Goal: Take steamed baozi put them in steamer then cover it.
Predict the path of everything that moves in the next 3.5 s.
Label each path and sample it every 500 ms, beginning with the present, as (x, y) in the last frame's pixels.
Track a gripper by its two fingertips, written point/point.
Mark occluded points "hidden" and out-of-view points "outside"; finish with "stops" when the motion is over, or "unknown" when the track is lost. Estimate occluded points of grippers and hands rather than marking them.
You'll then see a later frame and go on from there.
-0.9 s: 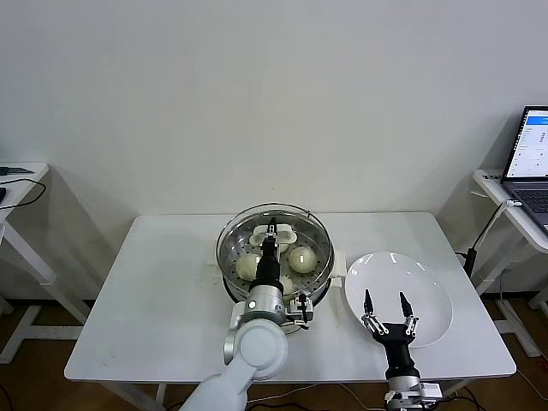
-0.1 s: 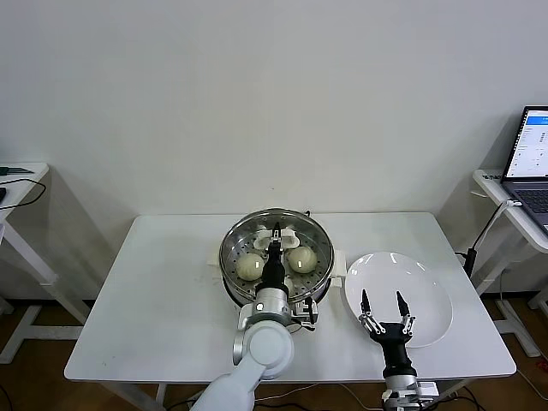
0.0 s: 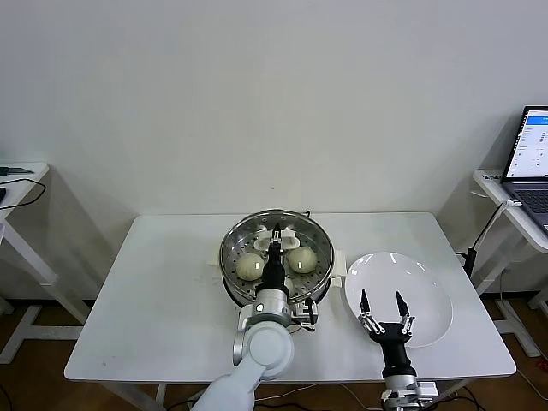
robot's left gripper: (278, 222)/(278, 226) (278, 225)/(278, 228) (277, 223)/(278, 232) (261, 222)/(265, 245) (184, 215)/(217, 237) (131, 248)/(174, 259) (121, 264)/(165, 272) (120, 266)/(163, 274)
robot's right gripper: (399, 293)/(366, 291) (397, 293)/(363, 292) (395, 293)/(362, 292) (394, 292)/(361, 291) (405, 284)/(370, 284) (415, 273)/(378, 272) stops

